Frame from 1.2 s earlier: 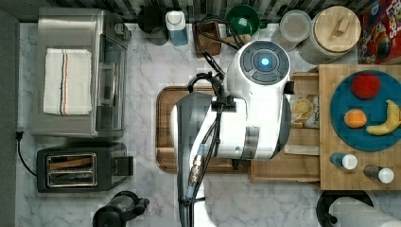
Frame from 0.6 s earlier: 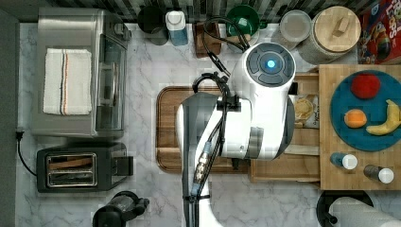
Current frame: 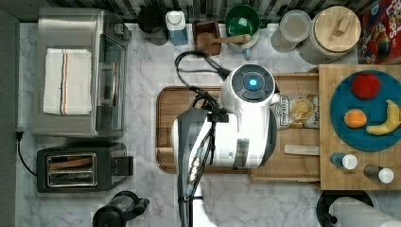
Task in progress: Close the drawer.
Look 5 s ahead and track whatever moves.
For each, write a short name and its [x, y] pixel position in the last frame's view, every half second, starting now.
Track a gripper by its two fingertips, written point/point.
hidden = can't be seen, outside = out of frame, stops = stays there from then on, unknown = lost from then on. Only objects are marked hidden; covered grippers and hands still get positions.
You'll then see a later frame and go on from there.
wooden drawer with black handle: [289, 127] [289, 127] [289, 127] [289, 127] [289, 127] [289, 127] [293, 127] [301, 127] [323, 127] [344, 127] [356, 127]
bag of chips: [295, 112] [295, 112] [295, 112] [295, 112] [295, 112] [295, 112] [298, 112] [307, 112] [329, 112] hidden hidden
pale wooden block: [305, 150] [305, 150] [305, 150] [305, 150] [305, 150] [305, 150] [308, 150] [316, 150] hidden hidden hidden
gripper: [242, 120]/[216, 109] [228, 122]/[211, 120] [207, 106]/[201, 106] [210, 106]/[205, 107] [220, 118]/[214, 118] [229, 127]/[224, 127] [232, 126]/[228, 127] [240, 122]/[235, 124] [265, 120]/[261, 122] [297, 120]/[292, 121] [300, 120]/[295, 121]

